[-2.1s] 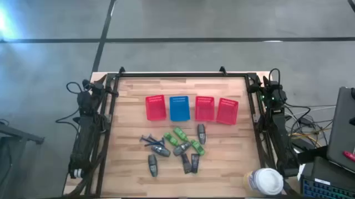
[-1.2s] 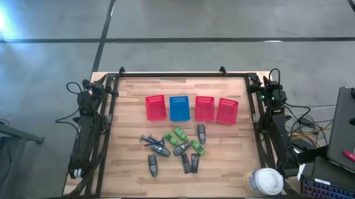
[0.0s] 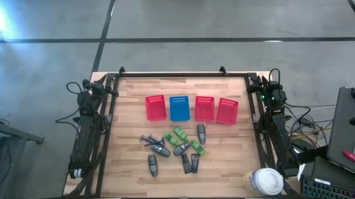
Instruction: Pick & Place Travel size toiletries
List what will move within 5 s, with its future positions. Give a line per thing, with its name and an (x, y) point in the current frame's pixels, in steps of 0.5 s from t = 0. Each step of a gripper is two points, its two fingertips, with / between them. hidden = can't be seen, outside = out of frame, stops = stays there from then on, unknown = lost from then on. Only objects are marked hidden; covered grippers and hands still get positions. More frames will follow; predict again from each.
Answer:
robot's right gripper: (258, 76)/(261, 76) (259, 76)/(261, 76) (259, 76)/(261, 76) (254, 76)/(255, 78) (248, 76)/(247, 76) (244, 77)/(243, 78) (217, 110)/(221, 108) (208, 132)/(216, 127) (199, 151)/(206, 145) (192, 152)/(201, 145) (197, 148)/(201, 144)

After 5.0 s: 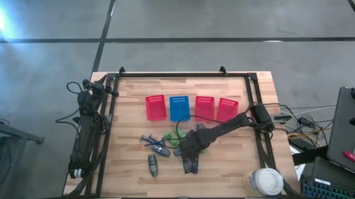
small green bottle: (197, 148) hidden (228, 113) stops
robot's left gripper: (107, 75)/(110, 77) (107, 75)/(110, 77) (107, 75)/(110, 77) (103, 73)/(107, 74) (103, 70)/(104, 70) (125, 75)/(126, 75) (150, 115)/(150, 119) (146, 124)/(147, 127) (146, 141)/(144, 144) (148, 142)/(147, 150) (149, 143)/(149, 149)
robot's right gripper: (198, 148)/(201, 144) (218, 123)/(222, 122) (224, 112)/(230, 114) (220, 110)/(231, 110) (219, 109)/(231, 108) (219, 109)/(229, 108) stops

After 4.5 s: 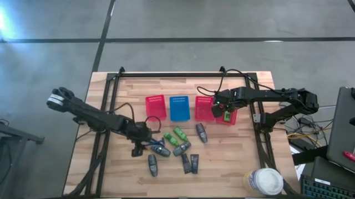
gray roll-on deodorant: (202, 133) (202, 133) (202, 133) (202, 133) (202, 133) (202, 133) (202, 133) (202, 133) (203, 130) (205, 123) (206, 115)
blue disposable razor: (155, 143) (155, 138) (155, 134) (156, 123) (156, 108) stops
robot's left gripper: (148, 142)/(147, 150) (149, 143)/(149, 149) (149, 146)/(149, 147) (152, 117)/(152, 117) (153, 113)/(155, 113) (155, 107)/(159, 110) (146, 105)/(148, 111) (139, 105)/(141, 111) (139, 105)/(141, 111) (139, 106)/(142, 111) (140, 123)/(139, 129)
robot's right gripper: (219, 112)/(230, 107) (219, 112)/(230, 107) (219, 112)/(230, 107) (220, 111)/(229, 108) (219, 113)/(229, 108) (211, 122)/(221, 118) (196, 131)/(208, 127) (196, 134)/(204, 130) (199, 124)/(205, 123) (201, 109)/(208, 108) (199, 107)/(209, 106)

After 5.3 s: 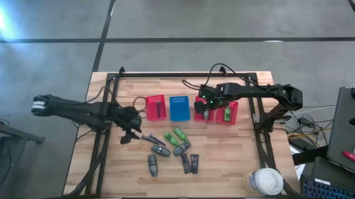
blue disposable razor: (150, 140) (150, 140) (150, 140) (148, 141) (155, 117) (160, 105) (163, 102) hidden hidden hidden (157, 109)
robot's left gripper: (142, 132)/(140, 139) (148, 136)/(146, 142) (147, 137)/(145, 143) (147, 140)/(146, 140) (153, 122)/(153, 122) (159, 105)/(159, 106) (163, 104)/(163, 104) (160, 105)/(160, 105) (154, 108)/(155, 108) (158, 110)/(162, 112) (158, 137)/(155, 142)
robot's right gripper: (200, 110)/(211, 107) (202, 110)/(211, 106) (202, 110)/(211, 106) (203, 110)/(211, 105) (204, 106)/(212, 102) (204, 105)/(212, 100) (204, 104)/(212, 100) (203, 104)/(212, 100) (203, 103)/(213, 99) (204, 103)/(212, 99) (206, 105)/(216, 100)

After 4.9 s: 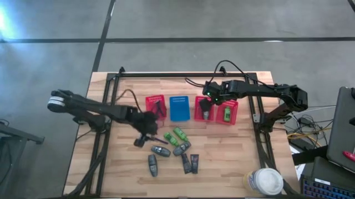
blue disposable razor: (159, 139) (159, 139) (157, 138) (155, 118) (156, 106) (158, 108) stops
robot's left gripper: (157, 134)/(154, 140) (160, 137)/(157, 142) (158, 139)/(158, 139) (154, 118)/(155, 118) (154, 105)/(154, 105) (155, 107)/(160, 108) (156, 139)/(154, 145) (153, 152)/(149, 157) (157, 158)/(148, 162) stops
robot's right gripper: (206, 105)/(215, 100) (207, 105)/(216, 100) (208, 105)/(216, 101) (209, 104)/(216, 100) (208, 104)/(217, 99) (206, 107)/(216, 102) (205, 116)/(214, 108) (205, 122)/(214, 115) (208, 127)/(217, 120) stops

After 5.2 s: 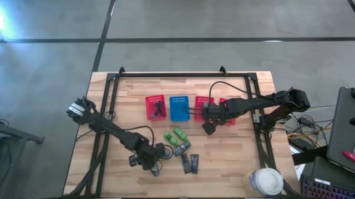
gray roll-on deodorant: (154, 166) (155, 165) (161, 138) (174, 117) (183, 111) (184, 109) (184, 110) (184, 108) (185, 109) (198, 109) hidden
robot's left gripper: (156, 161)/(149, 163) (156, 158)/(150, 162) (158, 129)/(156, 137) (172, 108)/(174, 116) (179, 106)/(180, 114) (181, 104)/(183, 113) (182, 106)/(182, 114) (181, 104)/(182, 112) (180, 103)/(181, 114) (160, 97)/(164, 107) (149, 88)/(155, 97)
robot's right gripper: (208, 127)/(217, 119) (209, 127)/(217, 120) (198, 123)/(206, 118) (186, 115)/(193, 112) (185, 112)/(191, 110) (185, 112)/(190, 111) (183, 110)/(188, 109) (184, 110)/(187, 109) (188, 109)/(190, 108) (204, 101)/(208, 100) (203, 105)/(207, 105)

